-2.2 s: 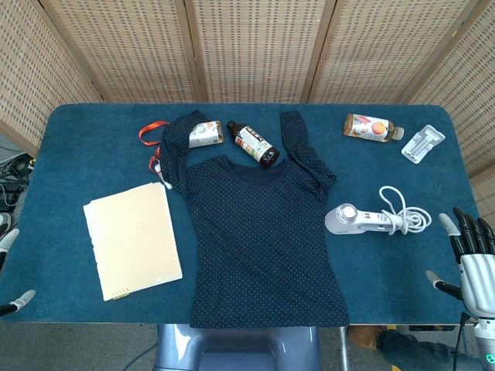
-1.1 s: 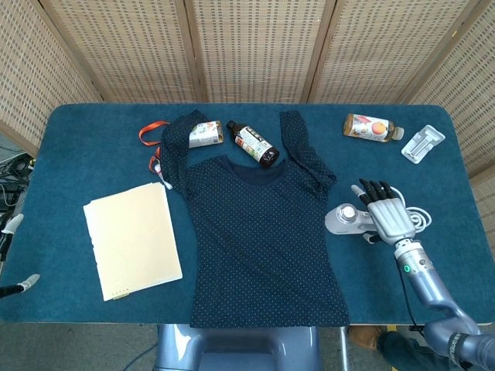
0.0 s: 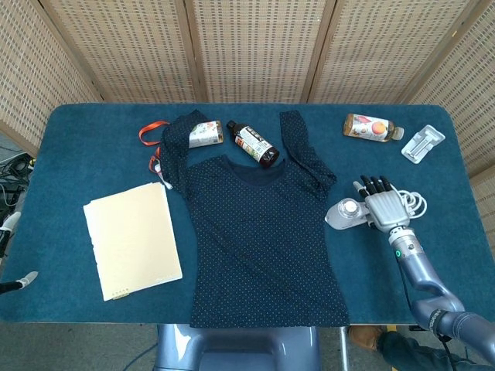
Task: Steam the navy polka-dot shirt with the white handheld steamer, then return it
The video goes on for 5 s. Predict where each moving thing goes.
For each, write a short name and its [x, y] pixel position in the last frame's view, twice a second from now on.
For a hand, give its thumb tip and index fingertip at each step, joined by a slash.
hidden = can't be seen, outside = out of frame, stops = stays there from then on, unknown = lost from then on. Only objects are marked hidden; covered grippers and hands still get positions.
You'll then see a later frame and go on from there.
white handheld steamer: [370, 210] [371, 207] [369, 207] [362, 197] [337, 191] [289, 217] [264, 259] [259, 288] [261, 286] [274, 267] [295, 242]
left robot hand: [37, 273]/[20, 213] [37, 273]/[20, 213] [38, 273]/[22, 213] [40, 273]/[24, 213] [41, 273]/[25, 213] [41, 273]/[26, 213] [43, 274]/[30, 214] stops
right robot hand: [368, 220]/[354, 182] [372, 215]/[358, 178] [371, 210]/[363, 186] [367, 202]/[361, 183] [344, 196]/[335, 177] [294, 219]/[281, 202] [265, 256]/[251, 245] [256, 282]/[243, 276] [259, 283]/[245, 277] [272, 265]/[260, 256] [296, 240]/[285, 229]

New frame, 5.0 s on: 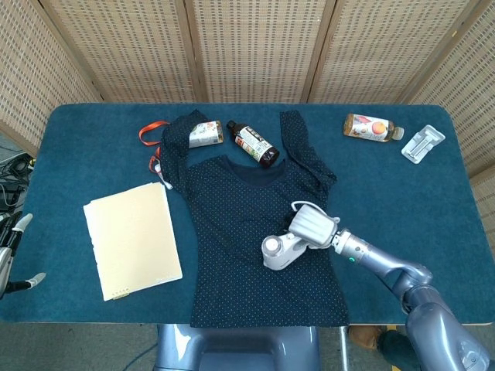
white handheld steamer: [295, 242] [299, 237] [278, 267] [271, 288] [268, 258] [270, 229] [274, 226] [272, 241] [268, 267] [267, 279] [273, 269]
right robot hand: [296, 240]/[285, 229] [302, 236]/[291, 224] [279, 263]/[267, 254] [268, 284]/[253, 279] [271, 255]/[258, 243] [277, 230]/[263, 214] [278, 228]/[265, 212] [275, 241]/[261, 228] [268, 266]/[254, 258] [267, 277]/[253, 272] [273, 267]/[260, 260]

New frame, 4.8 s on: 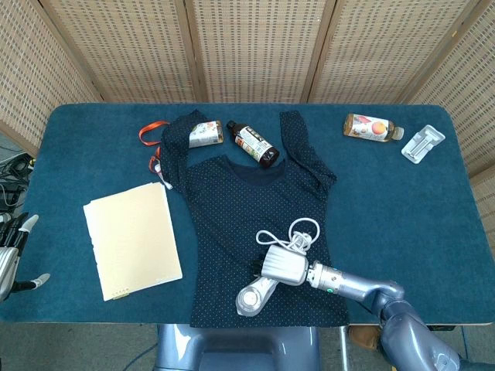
white handheld steamer: [268, 279] [281, 253] [280, 255] [269, 273] [273, 274] [290, 253] [287, 258] [275, 284] [284, 277] [302, 258] [310, 233]
right robot hand: [268, 277]/[254, 272] [282, 251]/[270, 243] [281, 255]/[267, 247] [267, 274]/[253, 268] [271, 273]/[257, 267] [291, 253]/[279, 245] [288, 258]/[275, 251] [274, 284]/[260, 279] [284, 277]/[271, 271] [303, 257]/[290, 250] [312, 233]/[299, 223]

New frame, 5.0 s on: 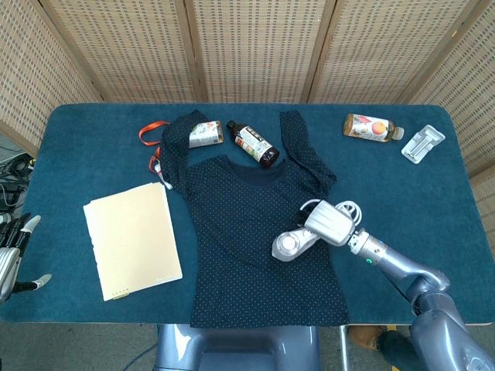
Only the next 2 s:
white handheld steamer: [310, 233] [340, 186] [364, 193] [365, 196] [365, 198]
right robot hand: [312, 233]/[299, 223] [345, 192]/[334, 174] [361, 199]/[357, 177] [364, 201]/[357, 158] [366, 203]/[355, 159]

